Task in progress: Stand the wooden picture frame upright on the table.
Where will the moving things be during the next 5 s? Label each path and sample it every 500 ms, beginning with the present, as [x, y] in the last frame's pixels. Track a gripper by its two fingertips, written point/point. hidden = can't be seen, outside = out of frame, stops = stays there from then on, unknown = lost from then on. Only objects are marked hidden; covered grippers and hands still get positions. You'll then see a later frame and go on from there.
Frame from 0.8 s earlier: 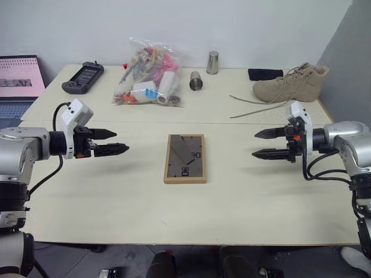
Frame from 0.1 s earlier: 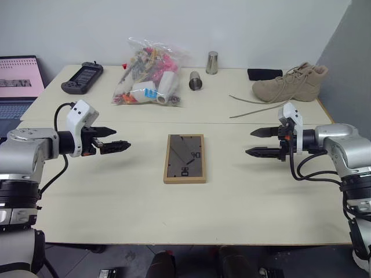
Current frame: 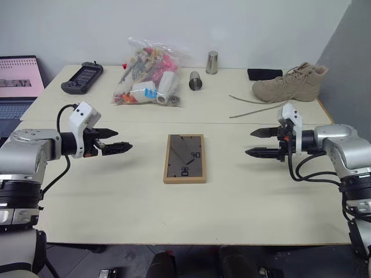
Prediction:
wooden picture frame: [185, 158] [185, 158] [185, 158] [185, 163] [186, 167] [186, 168] [185, 168] [181, 166] [178, 164] [176, 163] [178, 153]
left gripper: [133, 146]/[119, 133] [146, 150]/[141, 145] [161, 153]/[159, 151] [168, 157]/[166, 156] [165, 165]/[163, 164] [161, 170]/[159, 170] [161, 172]/[157, 173] [168, 171]/[164, 174] [175, 170]/[171, 175] [177, 172]/[173, 175] [179, 164]/[175, 168]
right gripper: [245, 152]/[250, 134] [232, 153]/[234, 148] [214, 155]/[215, 153] [206, 160]/[208, 159] [210, 163]/[212, 162] [218, 166]/[219, 165] [221, 170]/[223, 169] [210, 169]/[212, 168] [200, 168]/[201, 167] [196, 168]/[198, 166] [195, 155]/[198, 150]

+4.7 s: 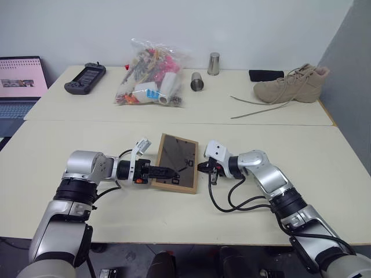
wooden picture frame: [176, 163] [178, 146] [181, 129] [182, 123] [183, 125] [182, 125] [182, 127] [184, 139] [194, 145] [197, 146] [205, 147]
left gripper: [177, 173]/[174, 176] [179, 159]/[176, 162] [181, 144]/[178, 149] [182, 139]/[179, 144] [182, 141]/[179, 146] [182, 141]/[178, 145] [181, 142]/[178, 147] [184, 149]/[181, 153] [194, 154]/[190, 158] [196, 153]/[192, 157] [170, 144]/[164, 152]
right gripper: [197, 168]/[198, 166] [194, 146]/[198, 140] [192, 125]/[198, 114] [181, 121]/[187, 107] [177, 125]/[183, 111] [183, 126]/[191, 113] [194, 133]/[203, 119] [237, 137]/[242, 119] [217, 144]/[216, 126] [208, 140]/[205, 129] [216, 141]/[213, 131]

